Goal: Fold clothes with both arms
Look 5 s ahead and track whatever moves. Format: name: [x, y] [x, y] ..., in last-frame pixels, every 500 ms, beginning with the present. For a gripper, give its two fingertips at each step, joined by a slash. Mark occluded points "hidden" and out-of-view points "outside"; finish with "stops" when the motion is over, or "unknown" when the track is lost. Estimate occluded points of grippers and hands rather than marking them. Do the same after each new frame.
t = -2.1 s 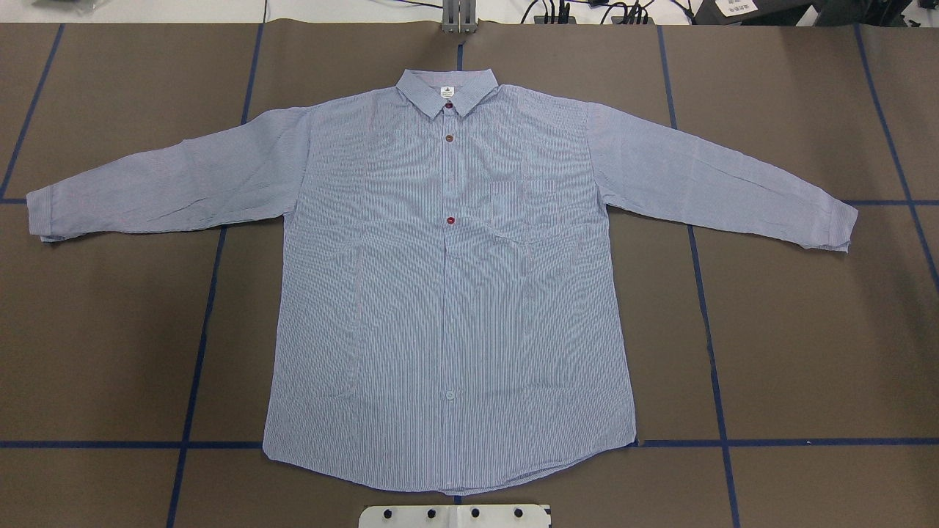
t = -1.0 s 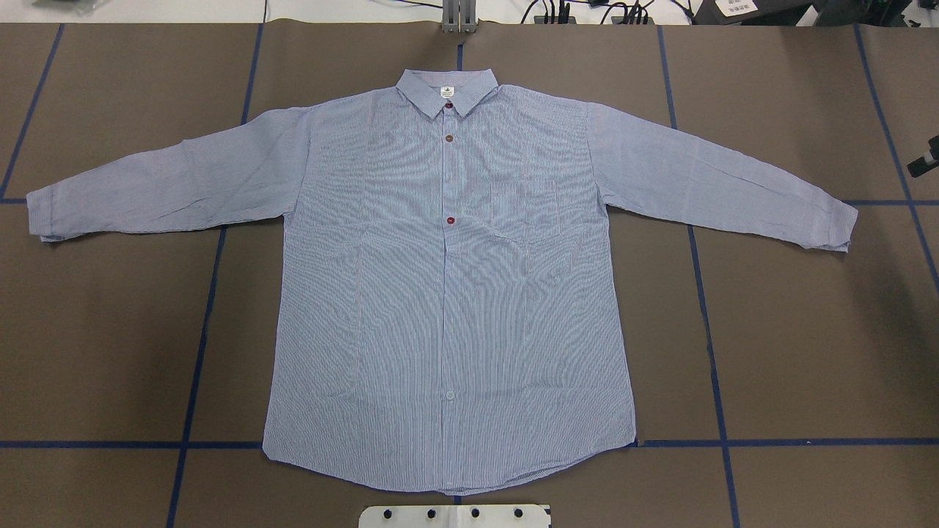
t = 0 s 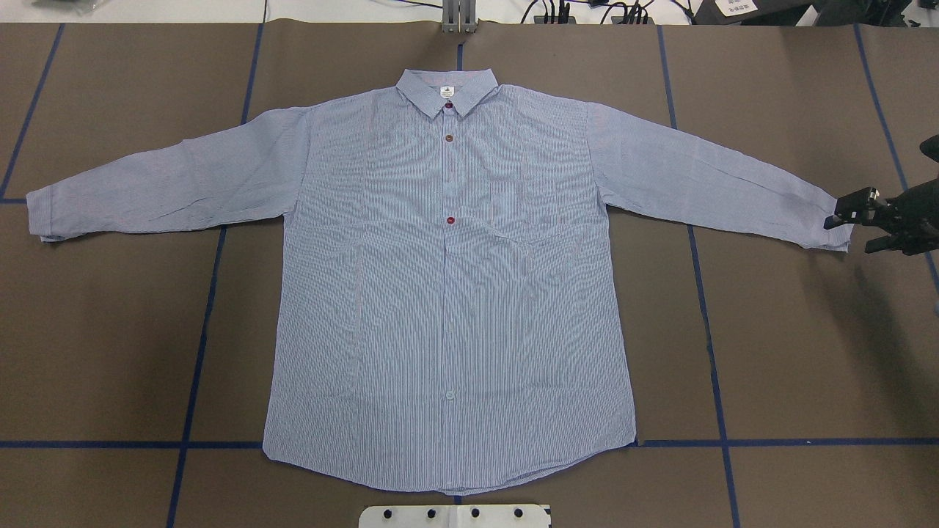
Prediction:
light blue striped shirt: [445, 270] [445, 270] [445, 270] [444, 270] [438, 270] [425, 272] [414, 274] stops
robot's right gripper: [826, 226]/[865, 247] [824, 234]/[861, 254] [824, 234]/[855, 251] [827, 235]/[828, 235] [787, 174]/[788, 174] [643, 129]/[643, 130] [476, 128]/[477, 128] [415, 144]/[416, 145] [402, 152]/[403, 153] [386, 146]/[387, 147] [373, 149]/[373, 150]

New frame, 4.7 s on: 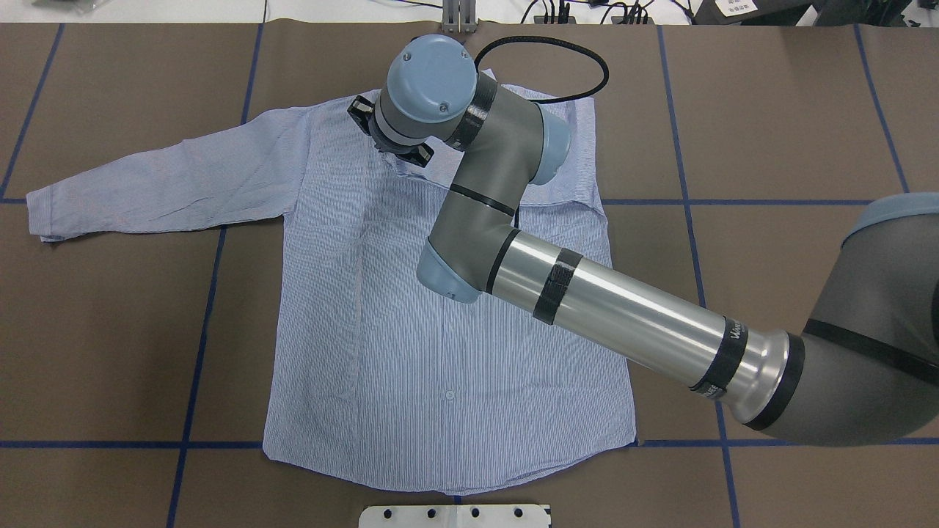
robot's left gripper: outside outside outside outside outside/[22, 195] [2, 227]/[40, 221] [17, 226]/[45, 222] [28, 224]/[56, 221] [27, 228]/[53, 224] [27, 231]/[49, 228] [49, 218]/[49, 218]
robot's right gripper: [382, 145]/[383, 146] [366, 152]/[367, 153] [349, 148]/[374, 167] [344, 137]/[389, 174] [415, 137]/[456, 175] [436, 137]/[477, 176] [443, 138]/[484, 176] [444, 138]/[485, 176] [443, 137]/[484, 176] [441, 136]/[482, 175] [439, 130]/[480, 170]

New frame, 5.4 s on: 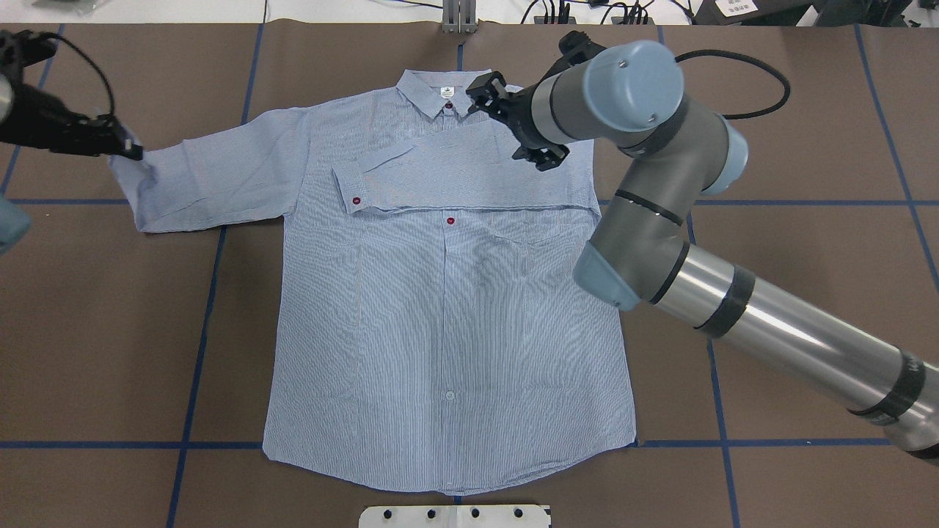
light blue striped shirt: [417, 276] [436, 282] [446, 288] stops
robot's left gripper: [139, 157]/[139, 157] [341, 130]/[341, 130] [475, 145]/[475, 145] [527, 180]/[527, 180] [536, 194]/[543, 192] [517, 192]/[570, 177] [417, 199]/[466, 186] [313, 180]/[358, 169] [287, 180]/[330, 170] stops
robot's right gripper: [474, 110]/[514, 152] [601, 74]/[642, 112] [733, 68]/[777, 100] [750, 69]/[793, 100] [762, 66]/[805, 97] [744, 69]/[787, 104] [610, 180]/[651, 219] [567, 326]/[611, 363] [591, 400]/[632, 437] [602, 415]/[643, 451] [607, 421]/[642, 452]

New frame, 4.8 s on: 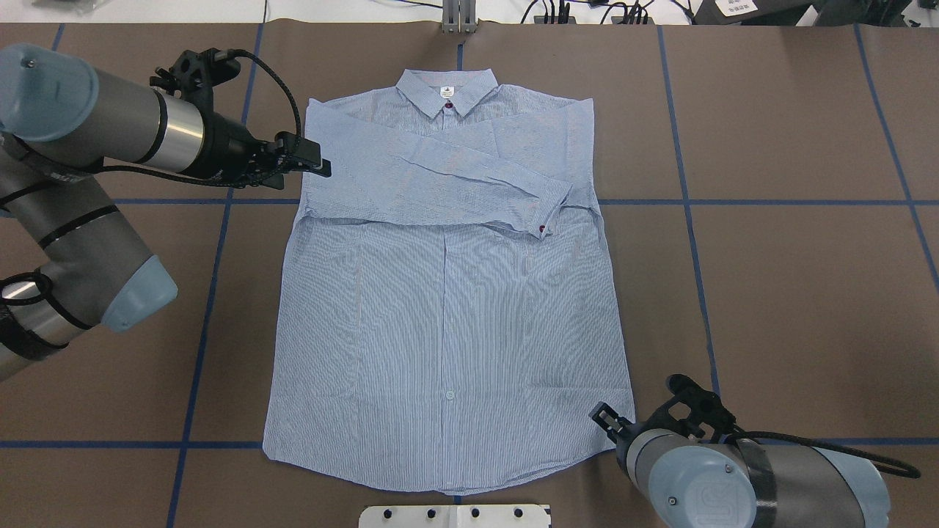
robot's left gripper: [285, 182]/[329, 171] [285, 182]/[328, 171] [280, 210]/[323, 195] [255, 318]/[300, 302] [271, 404]/[314, 386] [266, 432]/[307, 414] [255, 440]/[297, 421] [261, 449]/[295, 433] [276, 443]/[278, 442] [253, 449]/[254, 449] [257, 424]/[257, 424]
robot's right gripper: [605, 419]/[643, 453] [614, 427]/[633, 444] [623, 435]/[624, 436] [631, 433]/[632, 434] [632, 430]/[633, 431] [631, 431]/[632, 432] [629, 431]/[630, 432] [629, 431]/[630, 432] [630, 430]/[631, 431] [626, 427]/[627, 428] [635, 387]/[636, 387]

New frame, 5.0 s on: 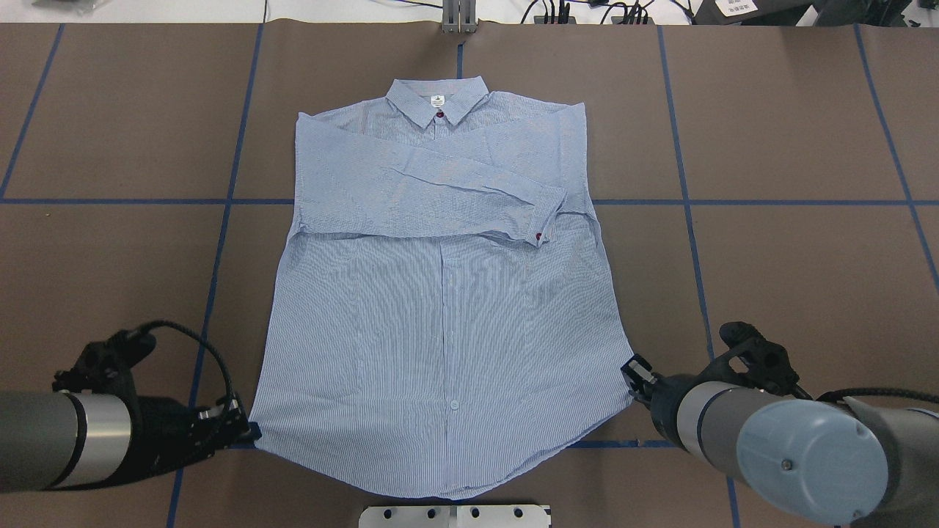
light blue striped shirt: [440, 292] [445, 227] [440, 196] [440, 187] [442, 185] [443, 182] [441, 180] stops
robot's left gripper: [256, 430]/[257, 430] [280, 272]/[281, 271] [243, 167]/[243, 166] [260, 140]/[261, 139] [281, 116]/[281, 115] [290, 110]/[290, 109] [293, 110]/[294, 109] [287, 108]/[289, 106] [273, 112]/[301, 83] [259, 116]/[291, 80] [261, 113]/[293, 77]
robot's right gripper: [635, 391]/[636, 392] [624, 286]/[625, 287] [633, 175]/[633, 176] [619, 134]/[619, 135] [600, 127]/[600, 128] [592, 132]/[592, 133] [584, 130]/[584, 130] [583, 116]/[586, 122] [572, 82]/[588, 125] [595, 162]/[615, 209] [588, 207]/[611, 251]

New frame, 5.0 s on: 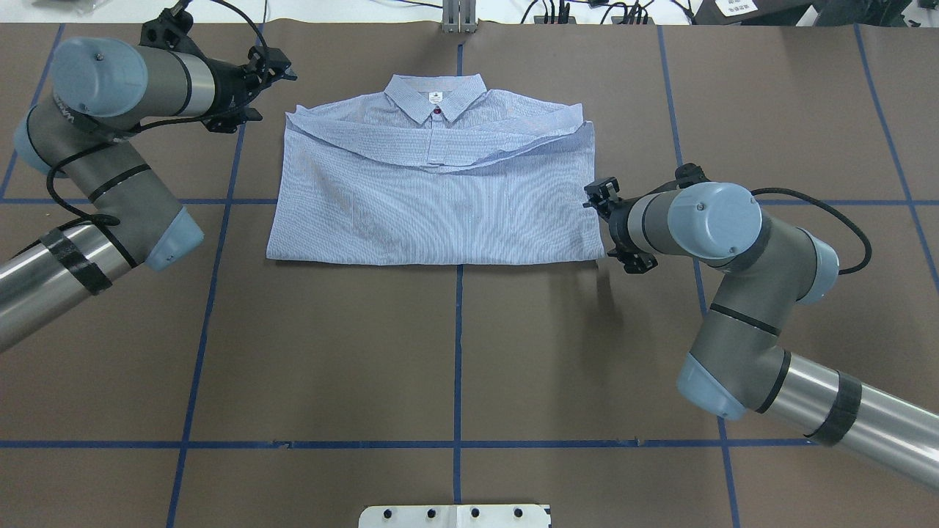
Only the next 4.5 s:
light blue striped shirt: [436, 177] [436, 177] [436, 178] [449, 189] [480, 253] [514, 325] [528, 353] stops
robot's left gripper: [261, 113]/[293, 77] [260, 112]/[293, 76] [260, 113]/[292, 76] [262, 112]/[295, 76] [272, 122]/[305, 84] [276, 168]/[309, 132] [289, 251]/[325, 211] [316, 314]/[351, 281] [322, 325]/[353, 297] [331, 319]/[348, 303]
robot's right gripper: [589, 205]/[611, 250] [583, 224]/[606, 265] [588, 239]/[596, 253] [606, 258]/[607, 259] [609, 375]/[610, 376] [626, 515]/[627, 516] [614, 507]/outside [611, 339]/[651, 395] [608, 314]/[646, 368] [607, 312]/[644, 366]

